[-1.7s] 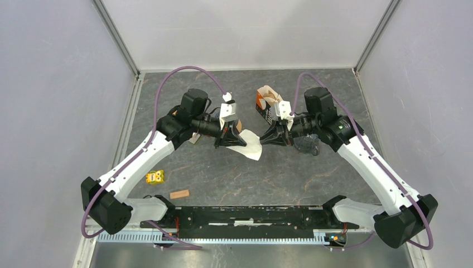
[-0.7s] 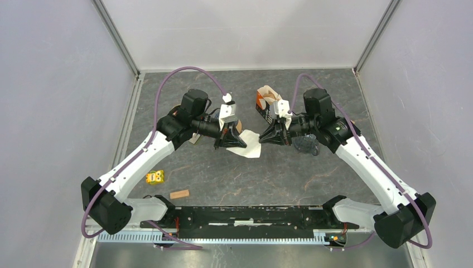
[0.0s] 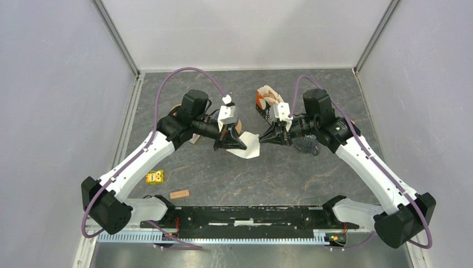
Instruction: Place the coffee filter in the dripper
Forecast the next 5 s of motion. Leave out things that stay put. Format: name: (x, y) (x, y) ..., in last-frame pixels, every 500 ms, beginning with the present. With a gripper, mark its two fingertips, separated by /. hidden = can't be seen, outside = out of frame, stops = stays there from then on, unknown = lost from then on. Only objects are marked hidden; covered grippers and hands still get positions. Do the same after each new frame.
white paper coffee filter: (247, 145) (247, 147) (248, 149) (248, 150) (248, 150) (248, 150) (248, 150) (248, 152) stops

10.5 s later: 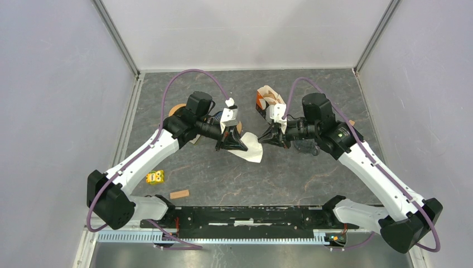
robot's right gripper: (258, 140)/(258, 140) (257, 142)/(257, 141) (256, 142)/(256, 141) (262, 142)/(262, 139) (264, 149)/(263, 145) (261, 153)/(261, 148) (260, 152)/(259, 148) (259, 150)/(259, 148) (258, 150)/(257, 148) (258, 148)/(258, 147) (258, 147)/(258, 146)

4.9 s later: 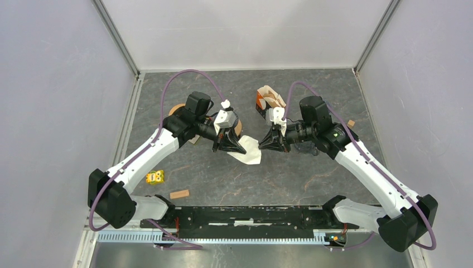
white paper coffee filter: (248, 150) (248, 150) (249, 150) (250, 147) (254, 128) (259, 105) stops
robot's left gripper: (246, 152)/(246, 152) (246, 152)/(246, 152) (246, 151)/(246, 151) (249, 147)/(249, 147) (249, 122)/(251, 133) (242, 98)/(253, 103) (247, 98)/(259, 100) (249, 102)/(260, 102) stops
robot's right gripper: (258, 147)/(258, 146) (258, 147)/(258, 146) (257, 149)/(256, 148) (255, 149)/(255, 149) (258, 127)/(258, 127) (265, 103)/(265, 103) (262, 105)/(262, 105) stops

